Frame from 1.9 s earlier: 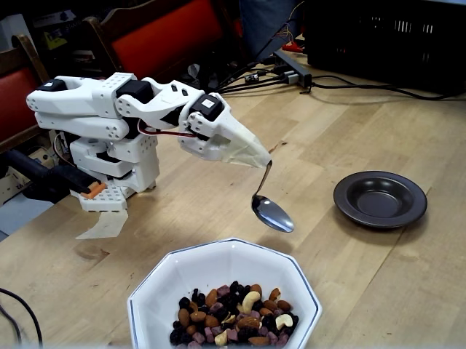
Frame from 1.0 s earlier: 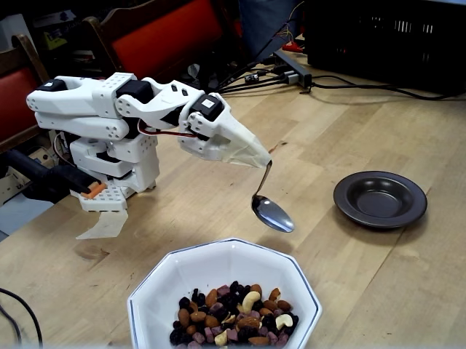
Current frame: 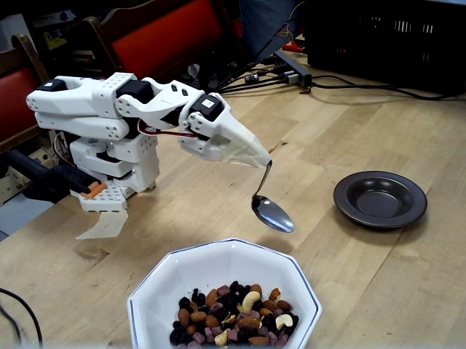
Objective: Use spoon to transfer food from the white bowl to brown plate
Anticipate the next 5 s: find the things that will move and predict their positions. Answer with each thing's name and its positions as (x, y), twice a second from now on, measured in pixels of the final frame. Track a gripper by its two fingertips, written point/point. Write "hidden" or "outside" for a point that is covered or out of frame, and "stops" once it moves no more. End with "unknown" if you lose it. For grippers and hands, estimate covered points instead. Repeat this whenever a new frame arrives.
metal spoon: (269, 207) (269, 207) (269, 207) (269, 207) (269, 207) (269, 207) (273, 196) (281, 158) (296, 156) (325, 174) (350, 188)
white robot gripper: (271, 159)/(267, 165) (271, 159)/(267, 165) (271, 159)/(267, 165) (271, 159)/(267, 165) (271, 159)/(267, 165) (271, 159)/(267, 165) (272, 148)/(268, 154) (272, 105)/(269, 113) (296, 103)/(291, 109) (318, 120)/(313, 127) (337, 134)/(332, 141)

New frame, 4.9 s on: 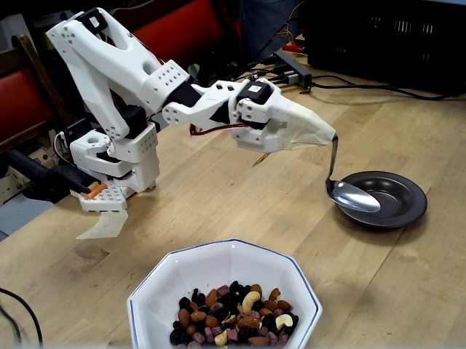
metal spoon: (348, 188) (358, 188) (341, 211) (312, 242) (297, 255) (305, 246) (317, 232) (323, 226) (314, 221) (291, 241) (248, 271)
white robot gripper: (336, 134)/(331, 141) (340, 134)/(336, 142) (325, 154)/(320, 162) (301, 187)/(295, 194) (288, 203)/(282, 210) (296, 195)/(291, 202) (309, 181)/(304, 188) (315, 173)/(310, 180) (303, 164)/(297, 172) (281, 180)/(274, 188) (240, 206)/(232, 214)

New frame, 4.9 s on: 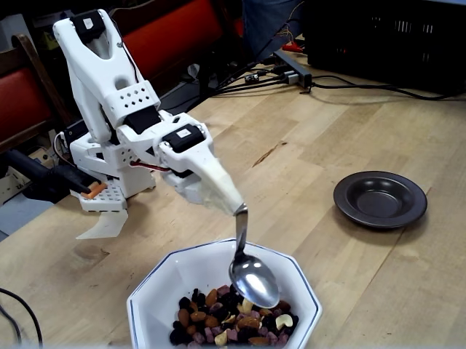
metal spoon: (251, 269) (234, 278) (223, 286) (209, 283) (196, 289) (184, 306) (186, 313) (190, 318) (182, 320) (194, 315) (214, 308)
white robot gripper: (243, 204)/(236, 212) (226, 213)/(218, 221) (216, 222)/(208, 229) (210, 215)/(202, 222) (206, 222)/(197, 227) (204, 245)/(195, 249) (210, 256)/(201, 260) (216, 263)/(208, 267) (215, 265)/(207, 268) (227, 258)/(219, 261) (243, 249)/(235, 253)

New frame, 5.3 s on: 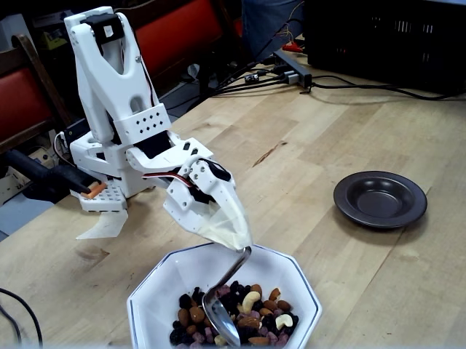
metal spoon: (222, 305) (192, 314) (200, 317) (237, 304) (249, 300) (258, 295) (279, 283) (287, 278) (278, 289) (277, 275) (276, 278)
white octagonal bowl: (224, 302) (224, 302) (224, 302) (224, 302) (232, 301) (240, 299) (244, 298) stops
portion of nuts and dried fruit: (242, 320) (242, 320) (245, 318) (261, 311) (270, 308) (278, 303) (292, 293) (297, 289) (285, 301) (285, 290) (284, 292)
white robot gripper: (250, 245)/(242, 249) (226, 260)/(218, 263) (234, 264)/(226, 267) (256, 249)/(248, 253) (262, 244)/(254, 249) (266, 240)/(258, 247) (281, 231)/(273, 238) (287, 227)/(280, 234) (279, 235)/(271, 242) (276, 217)/(269, 225) (276, 222)/(268, 229)

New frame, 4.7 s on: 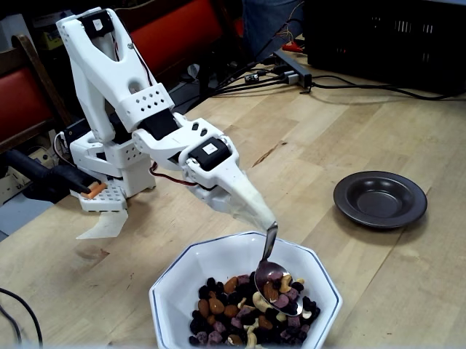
metal spoon: (275, 278) (276, 278) (283, 264) (288, 253) (290, 239) (299, 221) (314, 209) (345, 174) (359, 141) (362, 120) (361, 115)
portion of nuts and dried fruit: (283, 292) (284, 292) (291, 278) (297, 266) (299, 253) (308, 235) (323, 222) (352, 184) (369, 149) (372, 128) (371, 123)
white robot gripper: (276, 222)/(268, 229) (276, 222)/(268, 229) (276, 203)/(269, 211) (276, 188)/(269, 196) (277, 172)/(270, 181) (285, 155)/(279, 164) (303, 146)/(297, 155) (336, 115)/(331, 123) (347, 87)/(344, 95) (349, 72)/(347, 79) (348, 67)/(346, 75)

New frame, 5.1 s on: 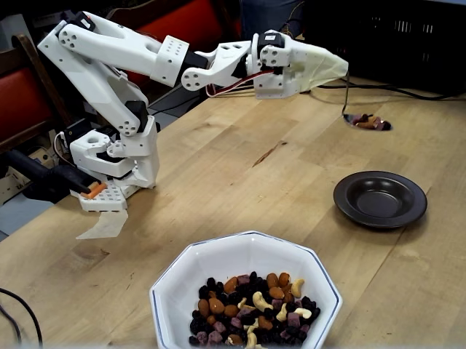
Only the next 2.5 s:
metal spoon: (360, 114) (349, 135) (354, 142) (361, 149) (367, 158) (366, 165)
portion of nuts and dried fruit: (371, 122) (358, 142) (363, 149) (370, 156) (375, 165) (374, 173)
white robot gripper: (348, 67)/(345, 74) (339, 89)/(336, 96) (345, 96)/(342, 103) (354, 102)/(351, 109) (362, 111)/(359, 118) (362, 119)/(358, 125)

